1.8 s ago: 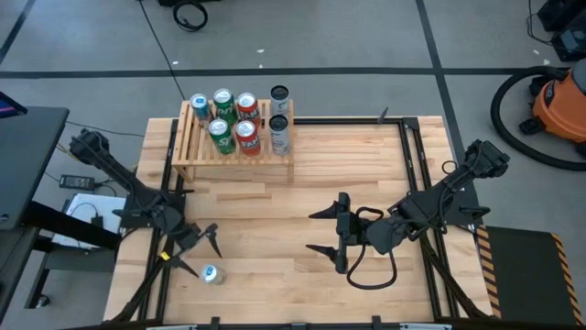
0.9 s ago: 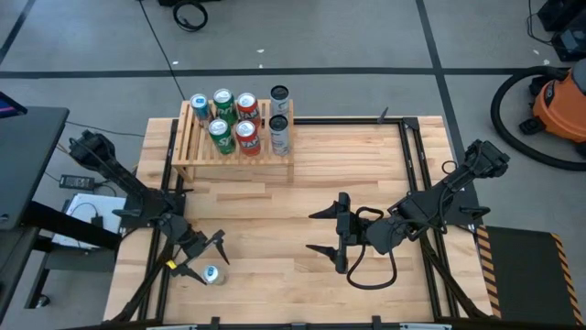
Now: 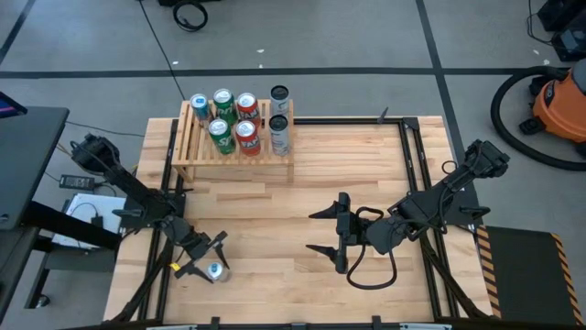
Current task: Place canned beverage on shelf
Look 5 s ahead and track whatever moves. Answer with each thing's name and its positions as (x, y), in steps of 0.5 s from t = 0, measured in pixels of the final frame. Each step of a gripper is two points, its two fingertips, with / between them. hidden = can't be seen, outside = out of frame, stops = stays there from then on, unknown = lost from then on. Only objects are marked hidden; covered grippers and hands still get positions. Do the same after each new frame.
slim blue and silver can: (218, 272) (220, 269) (227, 256) (233, 238) (230, 228) (216, 207) (199, 186) (191, 165) (188, 153) (185, 148) (189, 153)
robot's left gripper: (229, 270)/(214, 284) (228, 271)/(215, 283) (238, 252)/(228, 266) (242, 233)/(235, 247) (243, 226)/(236, 241) (225, 201)/(220, 219) (205, 177)/(203, 194) (196, 154)/(200, 169) (186, 139)/(195, 151) stops
robot's right gripper: (306, 245)/(309, 217) (306, 245)/(309, 217) (306, 245)/(309, 217) (304, 241)/(307, 212) (303, 240)/(304, 211) (301, 242)/(300, 213) stops

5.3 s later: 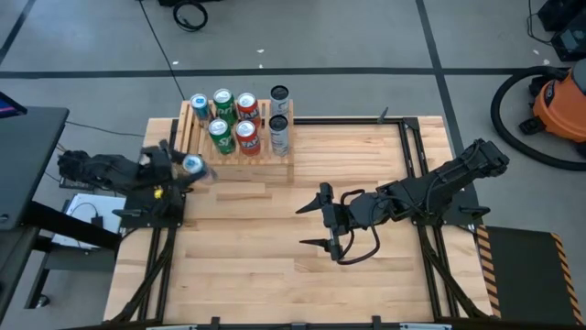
slim blue and silver can: (199, 170) (214, 176) (217, 175) (208, 161) (197, 150) (194, 142) (195, 139) stops
robot's left gripper: (202, 156)/(206, 170) (219, 165)/(222, 180) (223, 164)/(225, 179) (213, 149)/(219, 162) (200, 139)/(208, 151) (193, 127)/(203, 137) (193, 125)/(205, 132) (195, 125)/(206, 133) (195, 122)/(207, 130) (194, 122)/(208, 132) (190, 113)/(204, 124)

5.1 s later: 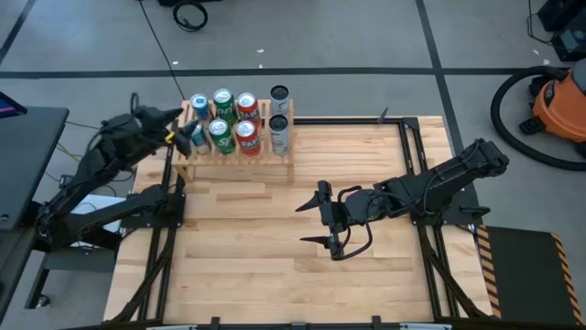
robot's left gripper: (186, 110)/(200, 120) (179, 112)/(191, 127) (176, 114)/(189, 130) (176, 118)/(189, 133) (177, 110)/(191, 125) (187, 112)/(202, 123) (187, 117)/(202, 127) (190, 120)/(205, 131) (189, 123)/(203, 133) (190, 122)/(202, 133) (200, 128)/(208, 141)
robot's right gripper: (300, 240)/(296, 212) (299, 240)/(295, 212) (282, 200)/(282, 171) (278, 164)/(280, 138) (279, 155)/(280, 129) (279, 154)/(282, 130) (280, 155)/(282, 130) (280, 156)/(282, 132) (280, 157)/(283, 133) (281, 159)/(283, 135) (281, 167)/(282, 143)

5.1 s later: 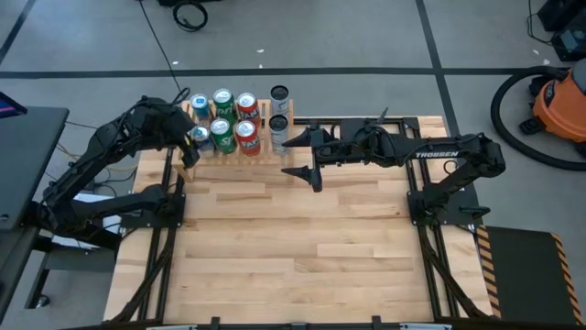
robot's left gripper: (200, 127)/(208, 140) (195, 124)/(203, 138) (198, 125)/(203, 141) (196, 123)/(202, 139) (198, 120)/(205, 134) (198, 121)/(204, 135) (198, 121)/(204, 135) (198, 121)/(204, 136) (197, 121)/(204, 136) (195, 118)/(204, 135) (189, 112)/(199, 130)

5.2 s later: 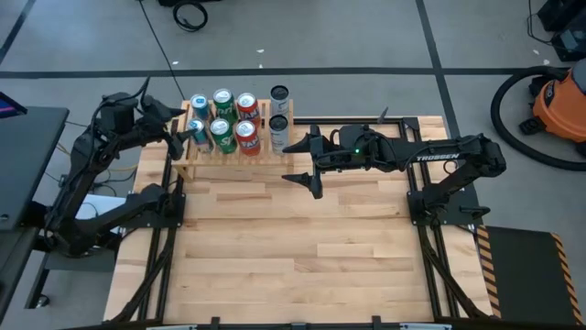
robot's left gripper: (187, 112)/(198, 129) (183, 108)/(198, 120) (186, 113)/(200, 123) (192, 116)/(206, 126) (191, 120)/(204, 131) stops

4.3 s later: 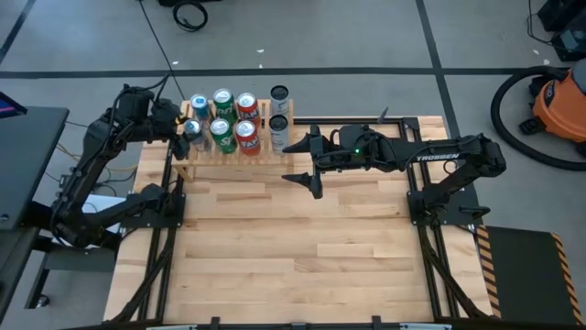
slim blue and silver can: (197, 136) (198, 136) (198, 137) (198, 137) (198, 137) (198, 137) (198, 137) (198, 137) (198, 137) (203, 137) (209, 137)
robot's left gripper: (193, 122)/(201, 135) (195, 122)/(202, 135) (194, 119)/(203, 134) (191, 107)/(202, 125) (175, 99)/(190, 118) (162, 107)/(175, 126) (154, 114)/(169, 129) (162, 119)/(177, 130) (164, 117)/(181, 124) (178, 121)/(193, 127) (185, 122)/(200, 131)
robot's right gripper: (282, 177)/(283, 152) (282, 177)/(283, 152) (282, 177)/(283, 152) (282, 177)/(283, 152) (282, 177)/(283, 152) (280, 169)/(282, 144) (294, 162)/(292, 136) (354, 179)/(340, 150) (349, 170)/(346, 145) (345, 178)/(346, 159) (355, 185)/(354, 165)

